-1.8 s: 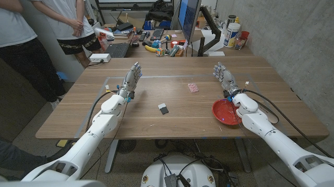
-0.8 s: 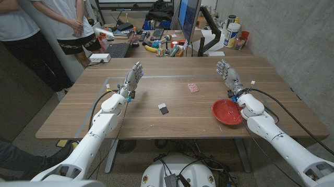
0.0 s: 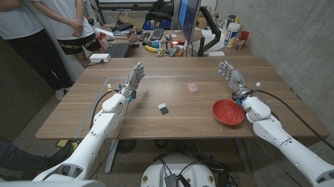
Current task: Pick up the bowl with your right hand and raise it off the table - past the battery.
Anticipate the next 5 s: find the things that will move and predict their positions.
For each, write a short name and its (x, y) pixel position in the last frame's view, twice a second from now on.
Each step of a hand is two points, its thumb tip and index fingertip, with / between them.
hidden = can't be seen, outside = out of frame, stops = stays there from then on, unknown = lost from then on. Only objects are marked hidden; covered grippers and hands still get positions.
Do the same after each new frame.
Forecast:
right robot hand: (229, 66)/(225, 61) (230, 67)/(227, 61) (231, 67)/(228, 62) (231, 68)/(227, 62) (230, 69)/(226, 63) (230, 70)/(225, 64) (230, 72)/(224, 65) (231, 75)/(224, 67) (233, 77)/(225, 69) (233, 80)/(226, 71) (233, 81)/(225, 72)

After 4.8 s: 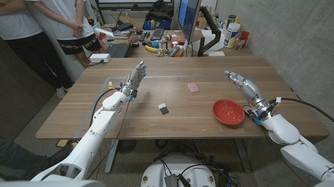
right robot hand: (233, 81)/(226, 72) (231, 82)/(224, 74) (229, 84)/(223, 77) (228, 86)/(222, 79) (228, 89)/(223, 80) (230, 91)/(225, 81) (230, 94)/(226, 82) (230, 98)/(226, 85) (230, 102)/(227, 87) (228, 106)/(226, 90) (227, 109)/(226, 92)

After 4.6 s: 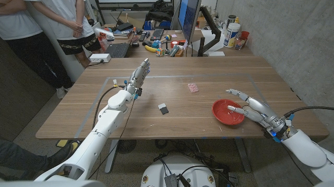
right robot hand: (228, 107)/(226, 90) (227, 110)/(226, 92) (226, 113)/(225, 94) (225, 116)/(225, 97) (226, 119)/(225, 99) (226, 122)/(225, 101) (226, 125)/(225, 103) (226, 127)/(224, 105) (226, 128)/(223, 107) stops

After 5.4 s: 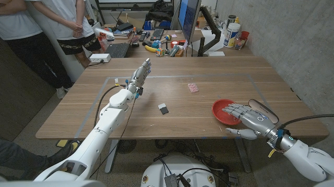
right robot hand: (225, 129)/(222, 110) (225, 129)/(222, 111) (225, 129)/(222, 112) (225, 129)/(221, 113) (225, 129)/(222, 114) (227, 127)/(223, 114) (228, 126)/(224, 115) (228, 124)/(225, 116) (228, 123)/(226, 117) (229, 122)/(226, 117) (229, 120)/(226, 116)

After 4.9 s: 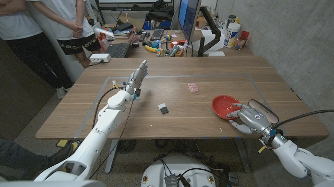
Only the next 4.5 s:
red bowl: (227, 108) (226, 107) (225, 104) (225, 101) (225, 98) (225, 95) (224, 91) (225, 87) (226, 82) (226, 79)
right robot hand: (229, 121)/(226, 116) (229, 120)/(226, 115) (229, 117)/(226, 113) (229, 115)/(226, 111) (229, 112)/(225, 108) (228, 109)/(225, 105) (228, 106)/(224, 102) (229, 102)/(225, 97) (230, 97)/(226, 93) (230, 95)/(226, 90)

